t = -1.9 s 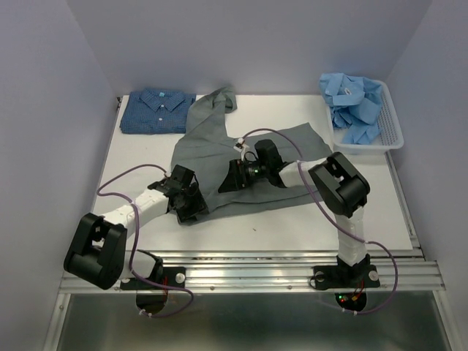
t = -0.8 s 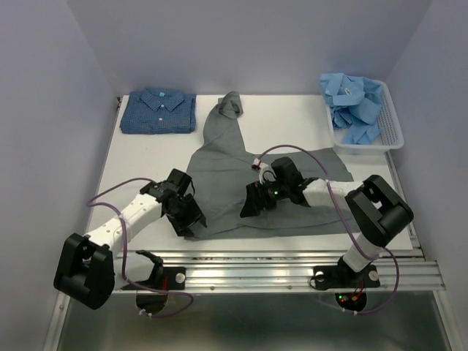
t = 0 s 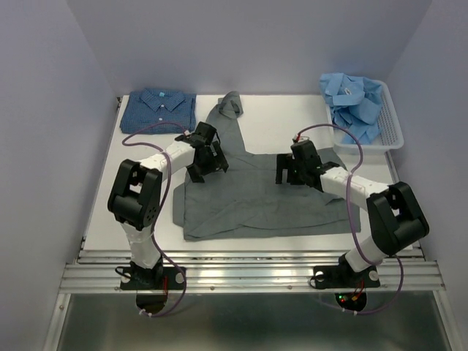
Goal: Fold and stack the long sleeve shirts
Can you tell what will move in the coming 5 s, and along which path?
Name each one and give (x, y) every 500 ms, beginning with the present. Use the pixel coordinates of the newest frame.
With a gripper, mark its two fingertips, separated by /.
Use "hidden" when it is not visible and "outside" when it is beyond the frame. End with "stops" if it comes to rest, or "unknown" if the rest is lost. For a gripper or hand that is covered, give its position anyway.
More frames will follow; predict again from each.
grey long sleeve shirt: (257, 190) (253, 191) (249, 193) (245, 194) (245, 194) (246, 193) (246, 193) (246, 192) (245, 186) stops
robot's left gripper: (204, 180)/(224, 171) (187, 194)/(206, 183) (178, 166)/(200, 157) (181, 145)/(203, 144) (199, 144)/(199, 144) (204, 135)/(204, 135) (204, 137)/(204, 137) (204, 135)/(204, 135) (204, 123)/(204, 123) (201, 135)/(201, 135) (203, 134)/(203, 134)
robot's right gripper: (277, 178)/(300, 178) (262, 188)/(282, 187) (272, 164)/(295, 164) (298, 146)/(322, 148) (298, 145)/(321, 148) (299, 146)/(320, 149) (306, 151)/(316, 152) (314, 153)/(314, 153) (314, 147)/(314, 147) (312, 151)/(326, 154) (305, 148)/(324, 153)

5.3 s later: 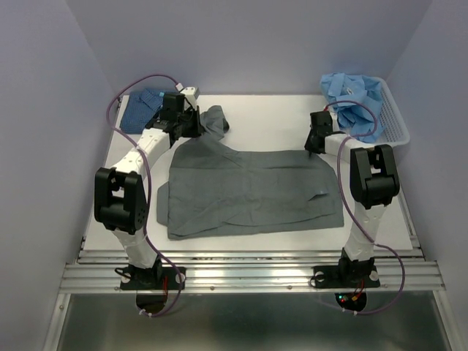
grey long sleeve shirt: (244, 186) (243, 176) (246, 181) (246, 190) stops
robot's left gripper: (203, 131)/(203, 131) (203, 111)/(203, 111) (200, 140)/(200, 140) (193, 168)/(193, 168) (191, 185)/(194, 183) (176, 188)/(195, 176) (180, 175)/(199, 164) (174, 130)/(197, 126) (191, 131)/(212, 132) (199, 136)/(211, 136) (205, 126)/(205, 126)
robot's right gripper: (311, 148)/(313, 149) (315, 143)/(315, 143) (317, 144)/(317, 144) (323, 164)/(323, 164) (320, 177)/(336, 184) (308, 171)/(330, 177) (297, 180)/(317, 186) (298, 175)/(319, 180) (304, 162)/(326, 167) (310, 165)/(333, 170) (316, 167)/(340, 172)

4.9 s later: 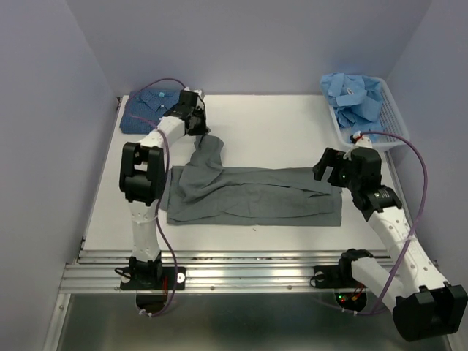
robot's left gripper: (206, 132)/(206, 132) (246, 118)/(246, 118) (291, 164)/(291, 164) (299, 185)/(310, 195) (259, 188)/(281, 200) (173, 177)/(191, 168) (177, 180)/(183, 177) (179, 176)/(183, 174) (179, 175)/(183, 173) (179, 174)/(183, 172) (175, 177)/(189, 169)
robot's right gripper: (315, 167)/(338, 172) (334, 160)/(357, 173) (340, 160)/(362, 175) (341, 161)/(363, 176) (319, 170)/(341, 181) (314, 175)/(337, 185) (316, 167)/(337, 177) (313, 177)/(333, 188) (326, 174)/(326, 174) (335, 153)/(335, 153) (307, 165)/(326, 169)

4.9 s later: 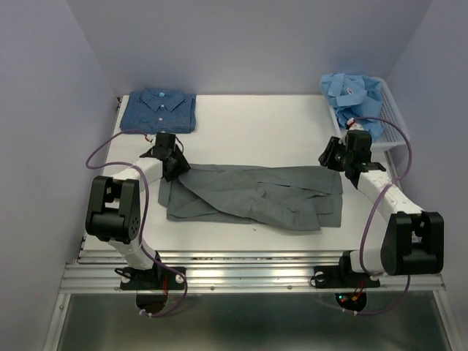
robot's left gripper: (176, 175)/(188, 169) (171, 177)/(186, 168) (167, 181)/(186, 168) stops
robot's right gripper: (318, 158)/(326, 160) (303, 197)/(324, 206) (304, 222)/(313, 227) (297, 216)/(316, 224) (302, 227)/(306, 228) (299, 214)/(318, 220) (294, 223)/(317, 230) (303, 220)/(303, 220) (294, 176)/(294, 176) (278, 185)/(278, 185) (268, 180)/(268, 180)

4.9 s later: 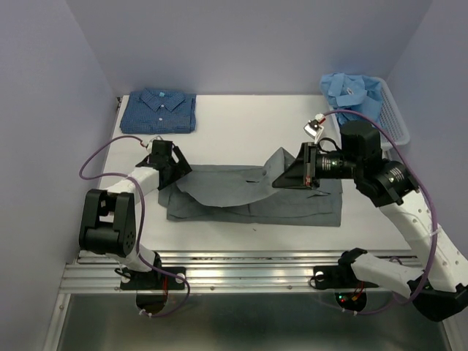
robot's left gripper: (168, 182)/(187, 171) (170, 179)/(189, 168) (170, 174)/(189, 163) (174, 176)/(191, 167) (178, 175)/(192, 167) (178, 175)/(192, 167) (178, 175)/(192, 167) (174, 178)/(189, 169) (164, 180)/(181, 168) (222, 170)/(242, 167) (246, 165)/(262, 180)
robot's right gripper: (272, 184)/(272, 184) (285, 141)/(285, 141) (304, 134)/(304, 134) (294, 138)/(294, 138) (298, 144)/(298, 144) (297, 155)/(297, 155) (303, 144)/(303, 145) (302, 148)/(304, 152) (312, 141)/(329, 153) (298, 146)/(319, 150) (296, 139)/(316, 141)

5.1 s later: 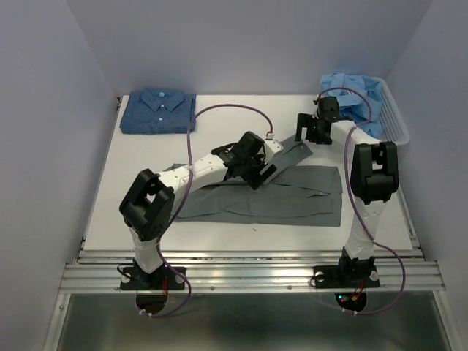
grey long sleeve shirt: (254, 189) (254, 190) (254, 190) (254, 191) (254, 191) (253, 194) (252, 195) (255, 195) (272, 184) (258, 188) (247, 176)
robot's left gripper: (247, 167)/(261, 183) (251, 174)/(259, 187) (255, 178)/(255, 178) (255, 173)/(255, 173) (253, 171)/(253, 171) (248, 200)/(255, 208) (225, 176)/(249, 182) (206, 188)/(228, 182) (241, 142)/(261, 139) (262, 131)/(279, 125) (242, 120)/(256, 109)
robot's right gripper: (295, 140)/(315, 143) (293, 141)/(313, 145) (295, 141)/(305, 143) (301, 144)/(301, 144) (324, 125)/(324, 125) (326, 184)/(333, 186) (309, 166)/(332, 171) (287, 185)/(307, 189) (275, 210)/(296, 210) (238, 232)/(254, 229) (227, 222)/(243, 215)

